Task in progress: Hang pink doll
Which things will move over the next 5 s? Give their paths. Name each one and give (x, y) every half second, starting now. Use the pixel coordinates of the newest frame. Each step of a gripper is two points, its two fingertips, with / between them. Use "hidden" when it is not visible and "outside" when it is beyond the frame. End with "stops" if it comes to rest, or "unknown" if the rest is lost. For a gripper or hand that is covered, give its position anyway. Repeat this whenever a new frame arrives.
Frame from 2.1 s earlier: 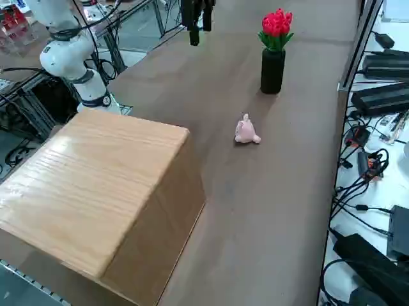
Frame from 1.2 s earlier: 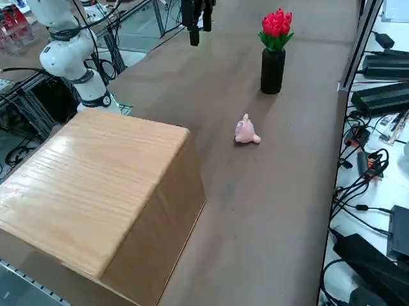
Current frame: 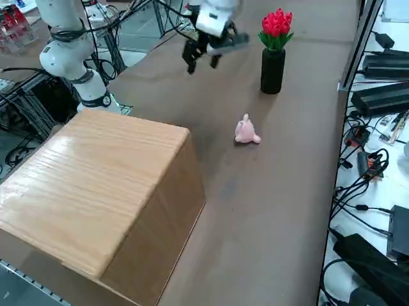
pink plush doll: (246, 131) (246, 131) (246, 131) (246, 131) (246, 131) (246, 131) (242, 125) (238, 119) (233, 113) (220, 118) (206, 123)
gripper: (192, 74)/(215, 69) (223, 93)/(247, 96) (232, 106)/(254, 111) (235, 117)/(256, 121) (238, 118)/(259, 122) (241, 124)/(254, 127) (247, 127)/(248, 127) (244, 126)/(245, 126) (236, 109)/(237, 109) (216, 100)/(218, 100) (203, 113)/(204, 113)

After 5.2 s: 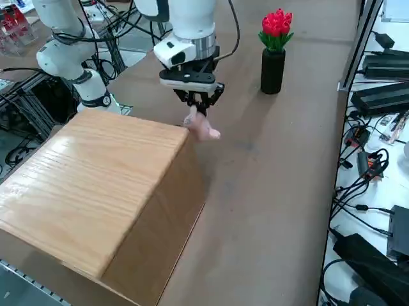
pink plush doll: (199, 126) (199, 125) (197, 126) (194, 128) (194, 127) (192, 128) (191, 129) (191, 130) (195, 139) (197, 144) (197, 143)
gripper: (199, 117)/(201, 117) (199, 116)/(201, 116) (197, 117)/(198, 118) (194, 119)/(195, 119) (193, 119)/(195, 119) (192, 117)/(193, 117) (190, 119)/(191, 119) (190, 120)/(193, 120) (180, 117)/(203, 120) (182, 101)/(212, 97) (197, 76)/(223, 62)

